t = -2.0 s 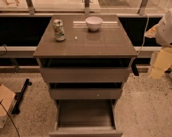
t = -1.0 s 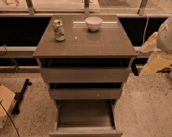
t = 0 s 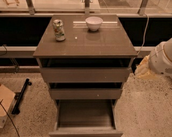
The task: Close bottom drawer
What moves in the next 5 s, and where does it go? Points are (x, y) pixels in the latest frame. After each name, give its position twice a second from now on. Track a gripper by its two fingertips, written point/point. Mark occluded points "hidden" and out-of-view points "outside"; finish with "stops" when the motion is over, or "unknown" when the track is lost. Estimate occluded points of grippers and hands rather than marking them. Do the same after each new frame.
robot gripper with yellow fingers: (135, 73)/(136, 76) (131, 78)/(132, 82) (126, 84)/(127, 87) (122, 88)/(124, 92) (121, 91)/(122, 94) (119, 94)/(120, 98) (116, 98)/(117, 101) (114, 102)/(114, 105) (112, 106)/(113, 109) (110, 109)/(111, 112) (110, 113)/(111, 116)

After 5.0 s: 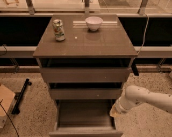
robot gripper with yellow fingers: (110, 113)/(111, 116) (110, 117)/(111, 120) (110, 119)/(111, 122) (111, 123)/(112, 125) (112, 127)/(113, 129) (113, 130)/(114, 132) (113, 132)/(114, 134) (112, 134)/(114, 135) (112, 135)/(114, 136) (112, 136)/(113, 136) (111, 134)/(113, 136)

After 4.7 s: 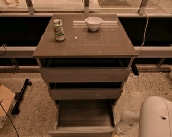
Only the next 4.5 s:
gray bottom drawer: (86, 118) (86, 116) (86, 114) (86, 111) (86, 109) (86, 107) (86, 105) (86, 105) (86, 103) (86, 101)
robot gripper with yellow fingers: (112, 136)/(113, 136) (110, 133)/(112, 135) (109, 130)/(111, 133) (108, 127)/(110, 130) (108, 125)/(109, 127) (107, 122)/(109, 124) (105, 120)/(107, 122) (104, 116)/(106, 118) (105, 112)/(105, 119) (105, 108)/(105, 123)

